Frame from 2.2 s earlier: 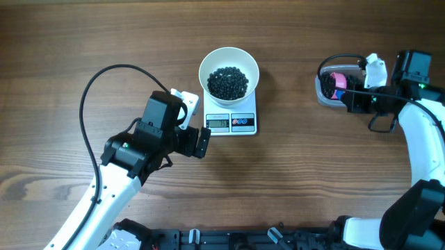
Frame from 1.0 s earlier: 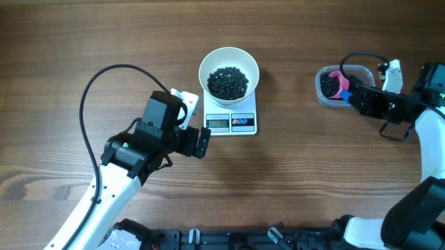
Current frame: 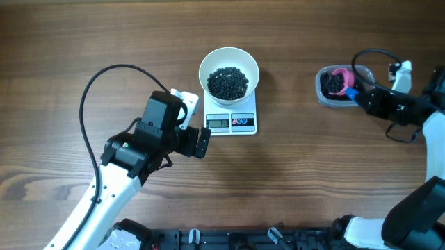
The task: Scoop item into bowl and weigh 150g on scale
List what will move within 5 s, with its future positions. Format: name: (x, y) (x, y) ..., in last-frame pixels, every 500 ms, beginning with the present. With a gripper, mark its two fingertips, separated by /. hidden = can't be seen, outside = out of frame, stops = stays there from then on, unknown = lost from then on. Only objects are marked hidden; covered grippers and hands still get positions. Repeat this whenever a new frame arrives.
pink scoop with blue handle: (344, 85) (348, 80) (351, 75) (347, 68) (306, 67) (254, 76) (237, 74) (239, 64) (238, 60) stops
robot's right gripper: (357, 97)/(359, 97) (367, 93)/(368, 94) (368, 89)/(368, 90) (366, 82)/(366, 84) (330, 81)/(330, 83) (275, 87)/(276, 87) (256, 85)/(258, 84) (254, 75)/(256, 75) (259, 72)/(260, 71) (253, 75)/(254, 74) (254, 76)/(256, 75)

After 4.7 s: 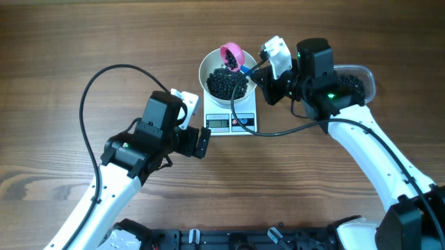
pink scoop with blue handle: (236, 60) (237, 61) (236, 62) (238, 68) (238, 68) (240, 63) (238, 57) (273, 42) (316, 25) (345, 39) (364, 74)
robot's right gripper: (253, 75)/(255, 74) (254, 76)/(256, 75) (254, 77)/(256, 76) (256, 82)/(257, 81) (256, 83)/(257, 82) (260, 76)/(262, 74) (259, 71)/(260, 70) (251, 61)/(253, 60) (307, 32)/(309, 32) (366, 70)/(368, 70) (370, 91)/(373, 90)

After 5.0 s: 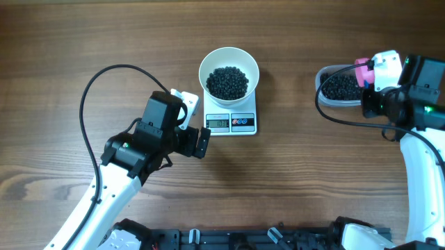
pink scoop with blue handle: (364, 74) (362, 79) (355, 86) (348, 85) (342, 86) (338, 87) (339, 88) (341, 89) (344, 90) (348, 89) (356, 83)
robot's right gripper: (370, 91)/(373, 90) (366, 94)/(369, 93) (361, 97)/(363, 97) (350, 98)/(352, 97) (343, 101)/(346, 101) (340, 100)/(342, 100) (342, 100)/(344, 100) (342, 100)/(344, 100) (351, 101)/(353, 102) (360, 99)/(361, 100) (369, 95)/(370, 97)

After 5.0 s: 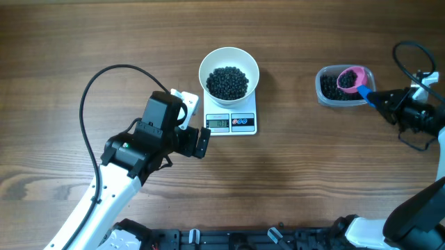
pink scoop with blue handle: (356, 83) (350, 72) (325, 66) (273, 58) (248, 68) (242, 66) (236, 64) stops
robot's right gripper: (369, 95)/(370, 97) (367, 87)/(367, 88) (343, 83)/(343, 84) (295, 73)/(295, 73) (268, 79)/(269, 79) (268, 74)/(269, 74) (251, 77)/(252, 76) (253, 75)/(255, 74) stops

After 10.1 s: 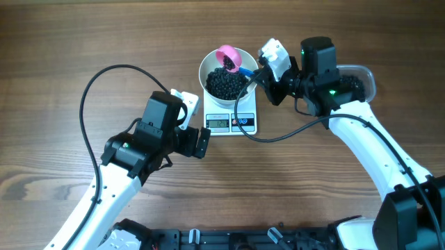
pink scoop with blue handle: (233, 62) (234, 62) (231, 73) (232, 61) (233, 65) (234, 54) (259, 35) (316, 32) (349, 64) (362, 78) (357, 85)
robot's right gripper: (253, 76)/(255, 74) (253, 76)/(255, 74) (252, 84)/(253, 82) (251, 74)/(252, 73) (253, 75)/(254, 74) (255, 70)/(257, 68) (260, 53)/(261, 52) (352, 70)/(355, 70) (369, 89)/(371, 89) (366, 91)/(369, 91) (362, 98)/(364, 98)

